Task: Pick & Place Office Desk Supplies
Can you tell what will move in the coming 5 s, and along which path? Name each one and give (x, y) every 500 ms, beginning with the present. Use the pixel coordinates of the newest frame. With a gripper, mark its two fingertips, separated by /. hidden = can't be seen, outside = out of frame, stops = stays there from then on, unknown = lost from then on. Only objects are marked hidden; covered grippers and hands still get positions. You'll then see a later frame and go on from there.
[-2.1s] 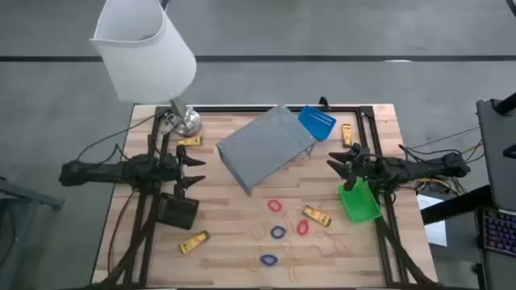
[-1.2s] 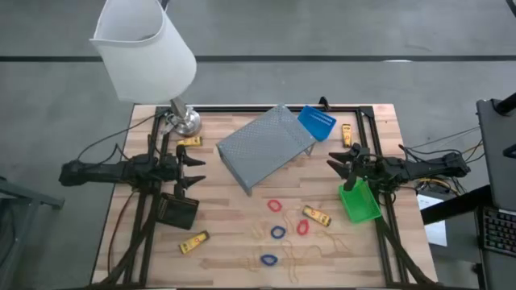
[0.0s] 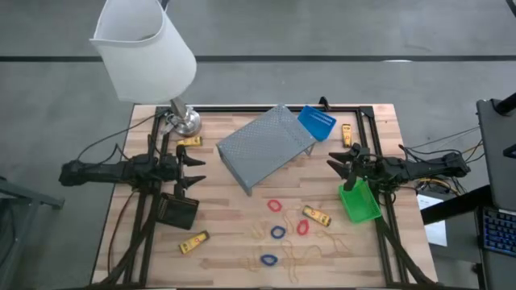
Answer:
robot's right gripper: (326, 161)/(328, 155) (326, 161)/(328, 155) (326, 161)/(328, 155) (326, 161)/(328, 155) (326, 161)/(328, 155) (327, 159)/(328, 155) (328, 160)/(329, 153) (328, 168)/(328, 158) (323, 175)/(322, 164) (303, 187)/(303, 177) (297, 199)/(295, 189)

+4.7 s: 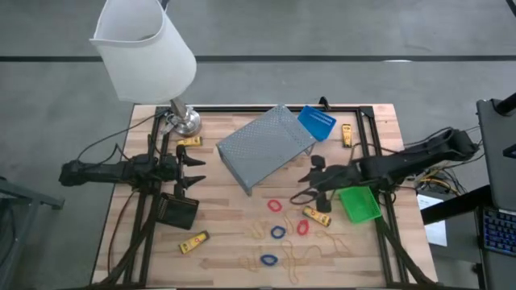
tan rubber band: (288, 223) (288, 223) (288, 223) (288, 223) (288, 223) (288, 223) (288, 220) (291, 215) (295, 209) (306, 206) (324, 205)
robot's right gripper: (299, 193)/(298, 183) (299, 203)/(297, 193) (300, 210)/(298, 201) (299, 210)/(297, 201) (298, 210)/(296, 202) (297, 207)/(297, 206) (294, 203)/(294, 203) (294, 204)/(294, 204) (295, 200)/(295, 200) (307, 197)/(307, 197) (331, 193)/(331, 193)

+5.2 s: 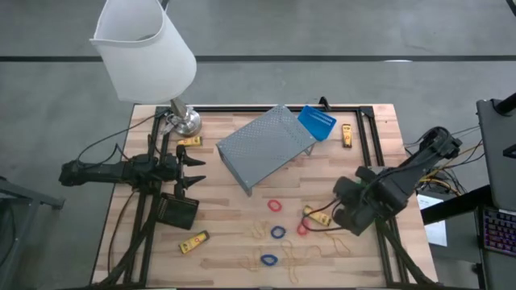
robot's right gripper: (341, 195)/(341, 195) (351, 194)/(351, 194) (357, 195)/(357, 195) (372, 195)/(372, 195) (368, 197)/(368, 196) (356, 200)/(356, 200) (354, 201)/(354, 201) (352, 201)/(352, 201) (350, 203)/(354, 199) (351, 203)/(356, 197) (349, 194)/(354, 187)

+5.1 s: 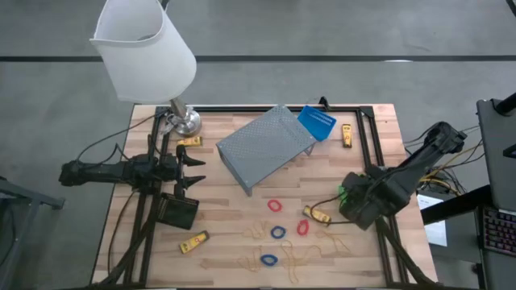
robot's right gripper: (346, 193)/(351, 186) (331, 209)/(333, 202) (334, 236)/(337, 229) (331, 242)/(335, 234) (330, 240)/(333, 232) (330, 239)/(333, 231) (330, 239)/(332, 233) (330, 237)/(330, 236) (328, 239)/(328, 239) (334, 229)/(334, 229) (346, 215)/(346, 215)

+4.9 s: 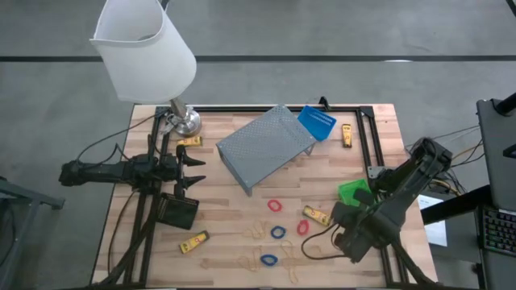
robot's right gripper: (344, 216)/(344, 216) (358, 202)/(358, 202) (364, 196)/(364, 196) (359, 201)/(359, 201) (356, 204)/(356, 204) (355, 205)/(355, 205) (352, 207)/(352, 207) (350, 208)/(354, 207) (350, 209)/(356, 206) (352, 205)/(357, 201) (328, 224)/(331, 218)

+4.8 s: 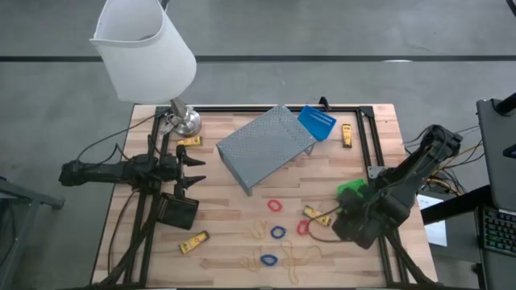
tan rubber band: (304, 256) (304, 256) (304, 256) (304, 256) (304, 256) (304, 256) (304, 256) (304, 256) (306, 254) (321, 245) hidden
robot's right gripper: (336, 215)/(339, 210) (319, 238)/(322, 232) (309, 254)/(312, 247) (313, 251)/(316, 245) (317, 251)/(320, 244) (317, 251)/(320, 245) (320, 248)/(321, 245) (320, 246)/(320, 246) (322, 237)/(322, 237) (334, 229)/(334, 229) (355, 219)/(355, 219)

